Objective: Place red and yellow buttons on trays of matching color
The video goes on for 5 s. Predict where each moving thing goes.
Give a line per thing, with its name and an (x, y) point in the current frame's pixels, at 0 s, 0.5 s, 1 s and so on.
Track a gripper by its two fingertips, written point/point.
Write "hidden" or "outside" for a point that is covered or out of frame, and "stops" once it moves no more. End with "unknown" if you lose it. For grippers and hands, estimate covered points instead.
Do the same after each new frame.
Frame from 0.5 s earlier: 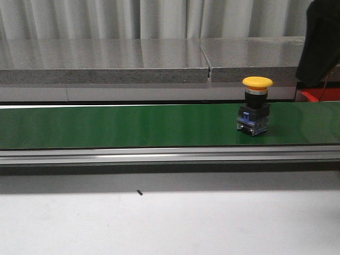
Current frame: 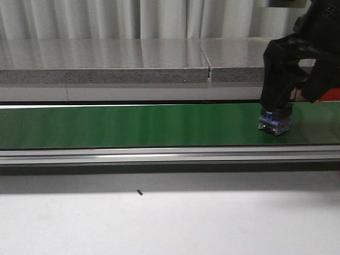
robot's right gripper: (274, 100)/(307, 96) (276, 96)/(294, 94) outside outside outside outside outside outside outside outside outside

